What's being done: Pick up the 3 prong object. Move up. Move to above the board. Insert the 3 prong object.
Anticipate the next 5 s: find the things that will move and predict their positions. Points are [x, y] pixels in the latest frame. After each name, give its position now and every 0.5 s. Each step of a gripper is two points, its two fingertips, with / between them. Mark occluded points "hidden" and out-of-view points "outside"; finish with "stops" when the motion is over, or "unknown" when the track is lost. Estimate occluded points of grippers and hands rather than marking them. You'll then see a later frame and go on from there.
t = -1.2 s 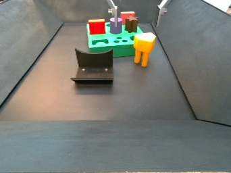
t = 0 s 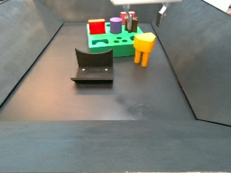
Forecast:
yellow three-prong object: [144, 48] [144, 48] [144, 48] [146, 48] [147, 48] [147, 46] [146, 35] [145, 18] hidden hidden hidden
gripper: [131, 28]/[155, 26] [131, 38]/[155, 35] [133, 43]/[156, 40] [139, 44]/[149, 43] [140, 44]/[150, 43] [140, 45]/[150, 43] [142, 32]/[152, 31] [139, 14]/[150, 14] outside outside outside

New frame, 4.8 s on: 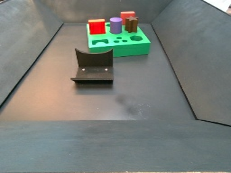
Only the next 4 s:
yellow three-prong object: hidden hidden hidden hidden [124, 8] [119, 19] [119, 22] [121, 24] [120, 25]
gripper: outside outside outside outside [120, 2]/[129, 3] [117, 14]/[123, 17] [118, 15]/[124, 18] [119, 19]/[125, 22] [118, 19]/[124, 22]

